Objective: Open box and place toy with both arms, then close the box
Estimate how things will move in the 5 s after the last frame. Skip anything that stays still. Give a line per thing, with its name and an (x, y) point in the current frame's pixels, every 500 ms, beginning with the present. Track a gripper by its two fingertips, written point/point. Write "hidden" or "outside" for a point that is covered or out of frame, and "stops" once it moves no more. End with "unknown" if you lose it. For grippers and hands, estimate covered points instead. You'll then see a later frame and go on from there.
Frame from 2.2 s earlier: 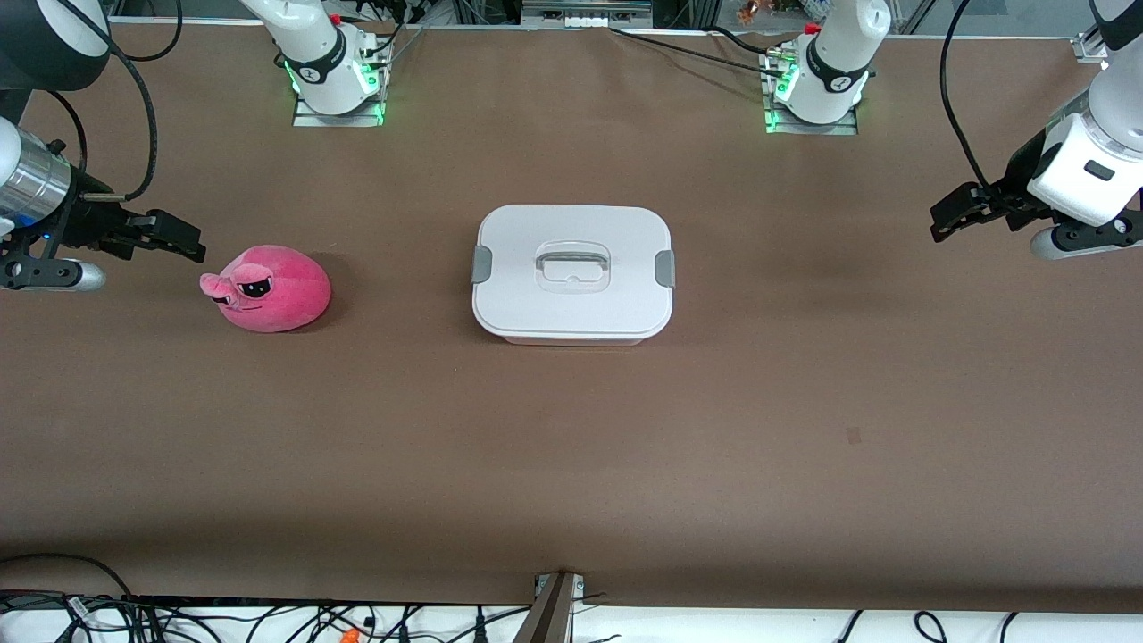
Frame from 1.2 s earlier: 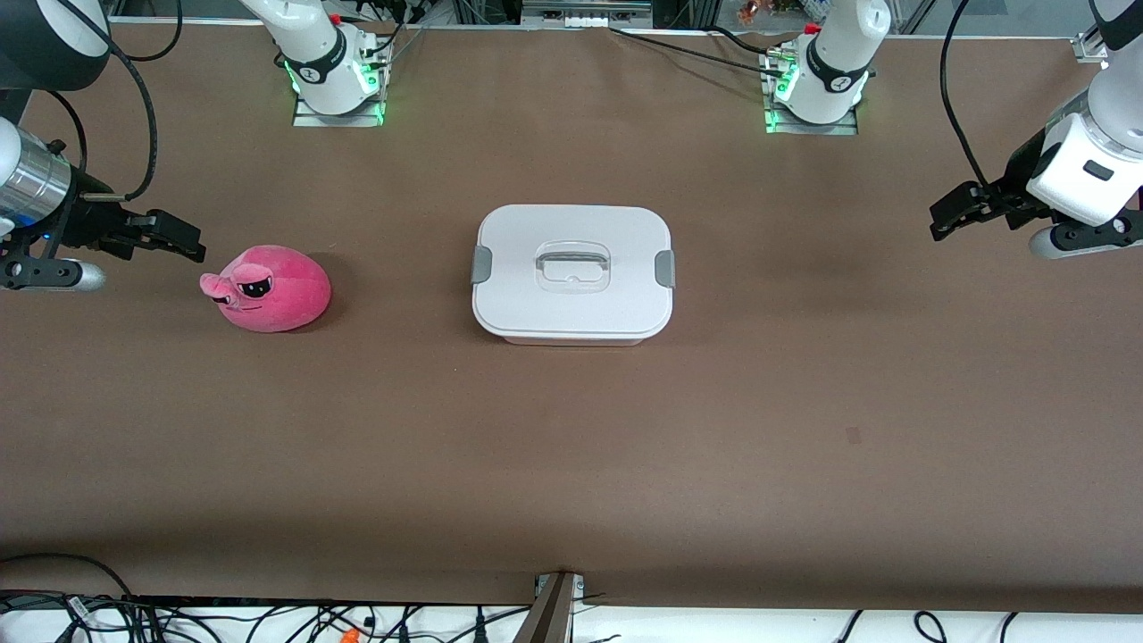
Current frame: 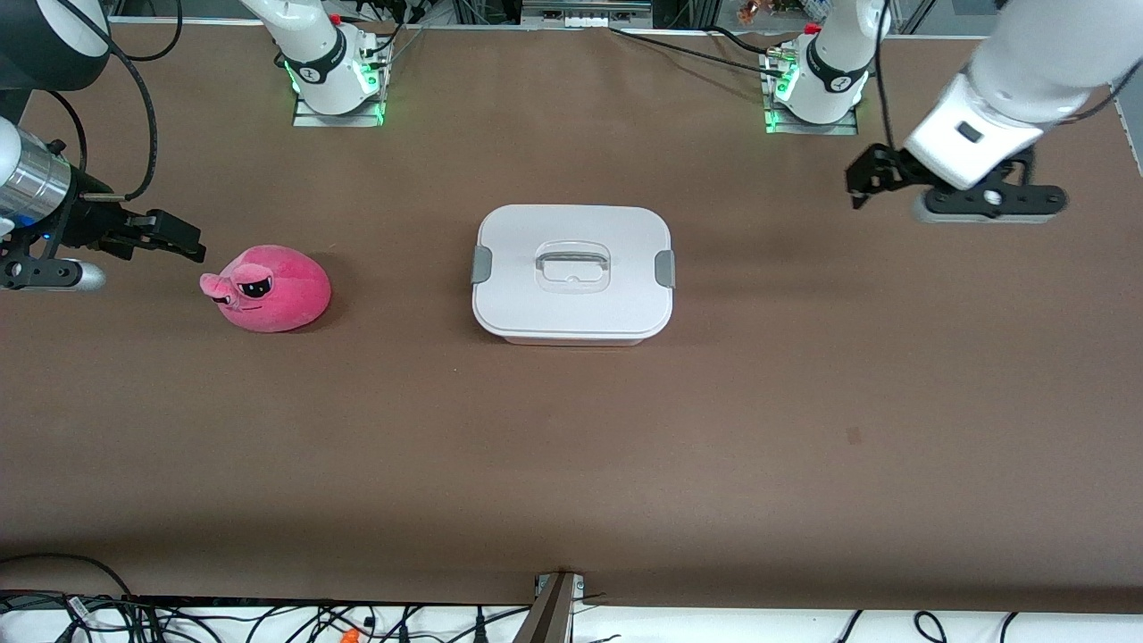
white box lid: (573, 271) (573, 271) (573, 271) (573, 271) (573, 271) (573, 271) (573, 271) (575, 268) (628, 255) (762, 271) (849, 288)
robot's left gripper: (855, 201)/(929, 202) (748, 160)/(813, 185) (632, 192)/(683, 233) (563, 210)/(591, 258) (565, 223)/(579, 268) (570, 236)/(581, 271) (578, 259)/(579, 263) (579, 254)/(580, 258) (623, 233)/(624, 236) (766, 261)/(767, 265) (937, 296)/(938, 301)
robot's right gripper: (135, 253)/(200, 255) (134, 253)/(199, 255) (134, 253)/(199, 255) (134, 253)/(199, 255) (134, 252)/(199, 255) (135, 252)/(200, 254) (150, 252)/(214, 253) (194, 274)/(252, 266) (224, 279)/(276, 259) stops

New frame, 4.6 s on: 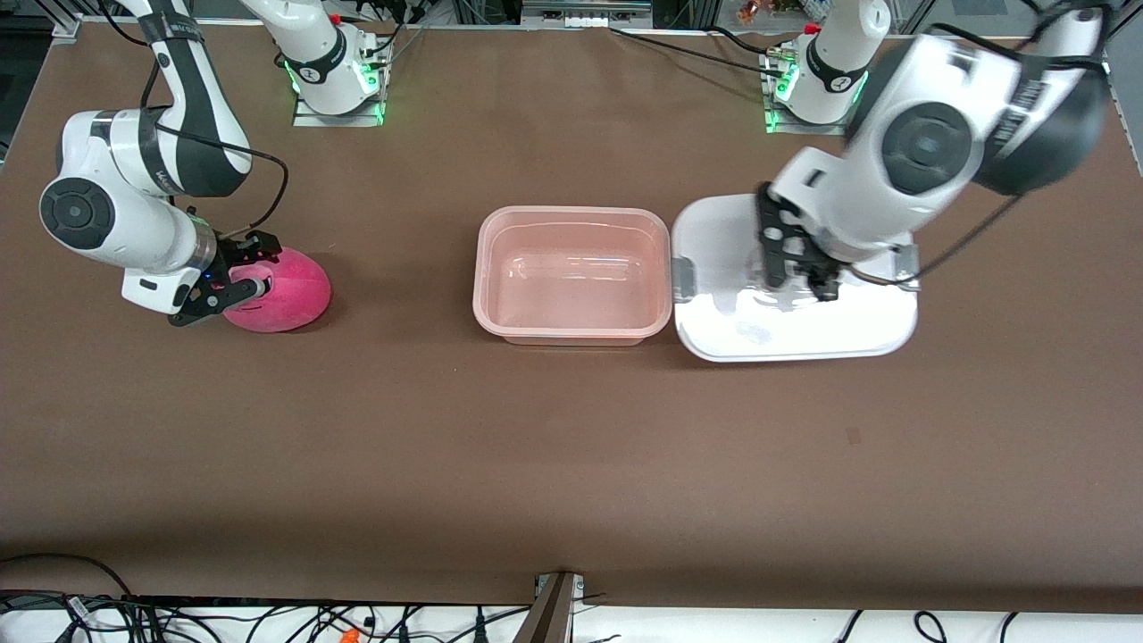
white box lid: (795, 277) (864, 291) (932, 304) (984, 314) (984, 314) (985, 314) (986, 314) (981, 314) (974, 313) (957, 312) (797, 293)
pink plush toy: (270, 288) (274, 286) (279, 285) (313, 275) (438, 240) (546, 230) (597, 245) (594, 261) (579, 274) (566, 286) (566, 286)
robot's left gripper: (801, 267)/(802, 272) (976, 301)/(978, 306) (1008, 304)/(1009, 309) (1007, 305)/(1008, 310) (1007, 305)/(1009, 310) (1008, 305)/(1009, 310) (1009, 305)/(1010, 310) (1011, 305)/(1012, 310) (1012, 304)/(1014, 309) (978, 304)/(979, 309) (807, 288)/(806, 293)
robot's right gripper: (223, 279)/(272, 258) (235, 275)/(272, 259) (248, 269)/(256, 265) (283, 225)/(289, 224) (425, 182)/(429, 183) (529, 177)/(533, 180) (576, 210)/(579, 214) (582, 231)/(585, 235) (540, 227)/(562, 256) (448, 261)/(478, 285) (280, 283)/(336, 282)

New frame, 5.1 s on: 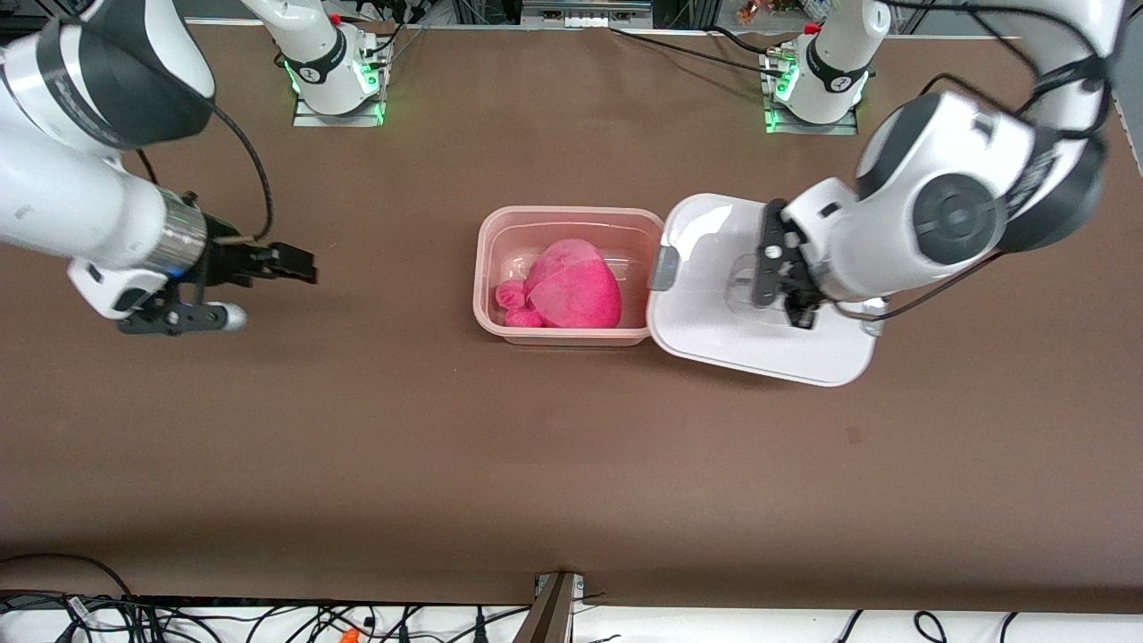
white box lid: (770, 289) (643, 271) (598, 277) (582, 274) (578, 273) stops
robot's left gripper: (782, 288)/(782, 293) (651, 265)/(651, 269) (601, 267)/(601, 270) (585, 260)/(586, 263) (602, 274)/(603, 278) (586, 255)/(586, 259) (579, 255)/(579, 259) (579, 258)/(579, 262) (580, 251)/(581, 270) (588, 230)/(595, 278) (699, 237)/(731, 289)
robot's right gripper: (250, 279)/(310, 276) (161, 279)/(227, 274) (169, 257)/(232, 253) (170, 254)/(233, 250) (167, 253)/(230, 250) (166, 253)/(229, 250) (166, 253)/(229, 250) (166, 253)/(229, 250) (166, 253)/(229, 250) (166, 253)/(229, 250) (156, 254)/(220, 253)

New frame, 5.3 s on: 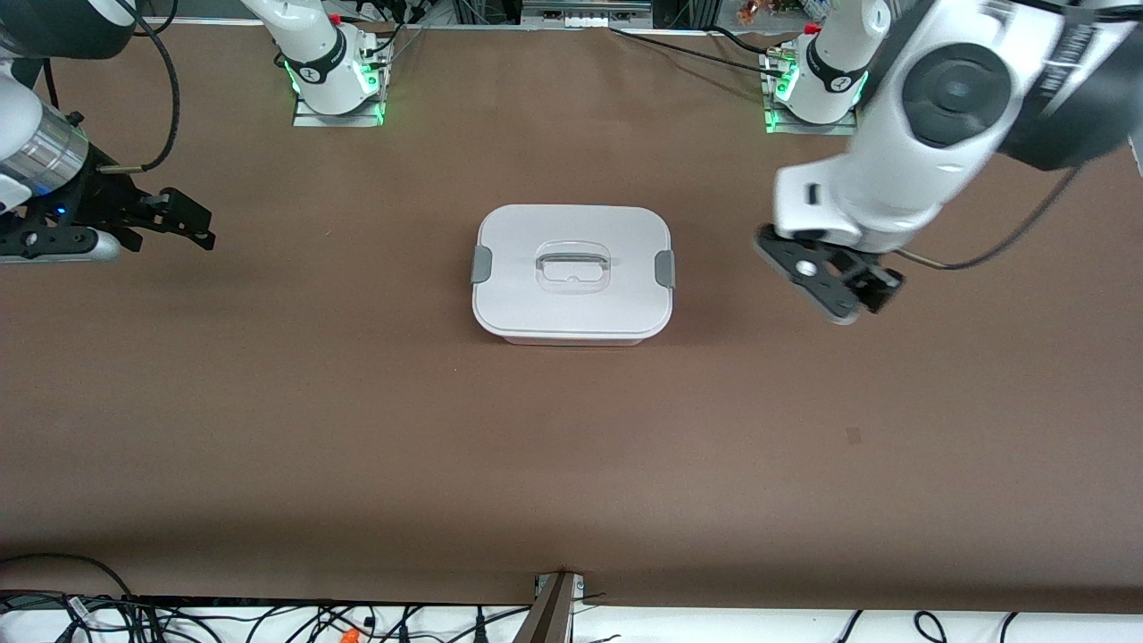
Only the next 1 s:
robot's left gripper: (793, 250)/(845, 298) (901, 256)/(970, 291) (958, 237)/(1034, 239)

